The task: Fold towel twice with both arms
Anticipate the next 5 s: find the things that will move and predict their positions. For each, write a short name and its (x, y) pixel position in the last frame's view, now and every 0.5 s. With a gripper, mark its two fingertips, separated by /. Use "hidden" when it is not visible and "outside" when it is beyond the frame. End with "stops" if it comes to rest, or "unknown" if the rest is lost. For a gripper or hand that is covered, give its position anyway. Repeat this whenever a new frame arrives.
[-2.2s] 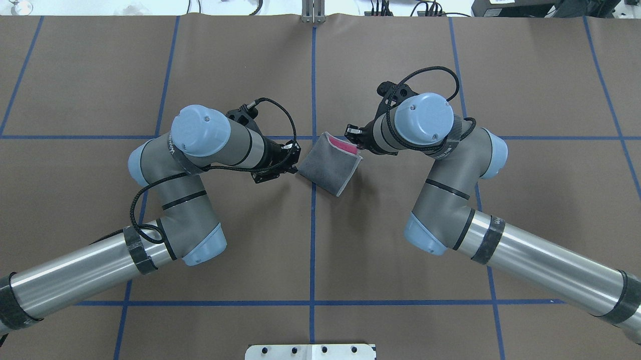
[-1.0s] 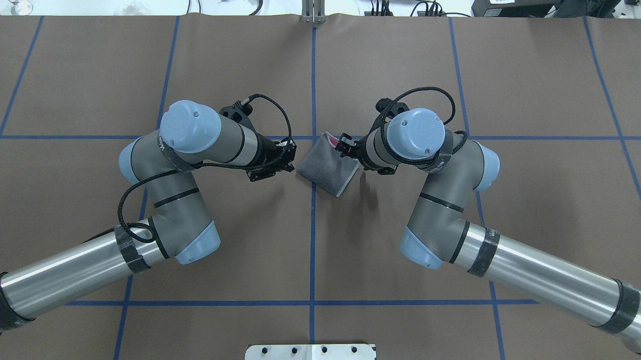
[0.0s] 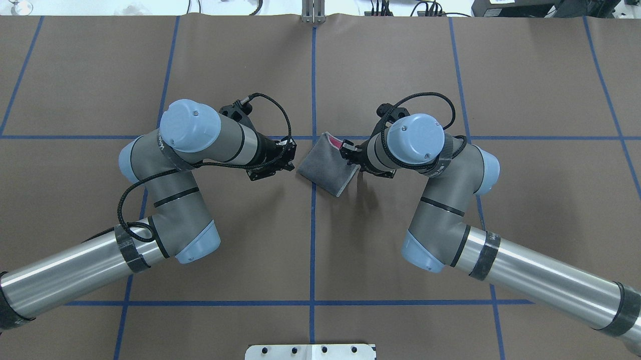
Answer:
gray and pink towel: (330, 164) (328, 164) (327, 164) (327, 163) (330, 161) (332, 158) (333, 156) (334, 155) stops
robot's right gripper: (350, 162)/(362, 168) (354, 163)/(357, 165) (354, 162)/(355, 162) (354, 160)/(354, 160) (359, 151)/(359, 151) (360, 145)/(360, 145) (356, 137)/(356, 137) (357, 134)/(358, 134) (357, 131)/(358, 131) (361, 130)/(362, 131) (352, 121)/(372, 130)

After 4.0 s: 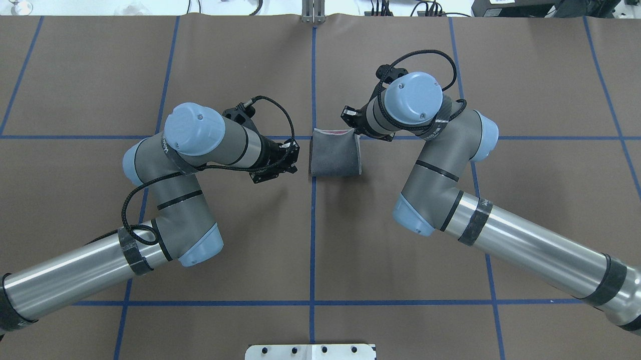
robot's left gripper: (295, 169)/(295, 169) (295, 169)/(295, 169) (295, 167)/(295, 167) (267, 131)/(267, 130) (185, 121)/(204, 109) (70, 129)/(104, 125) outside outside outside outside outside
robot's right gripper: (358, 131)/(358, 131) (361, 130)/(363, 131) (352, 120)/(373, 130) (377, 112)/(409, 128) (447, 113)/(481, 124) (530, 110)/(567, 114) (614, 118)/outside outside outside outside outside

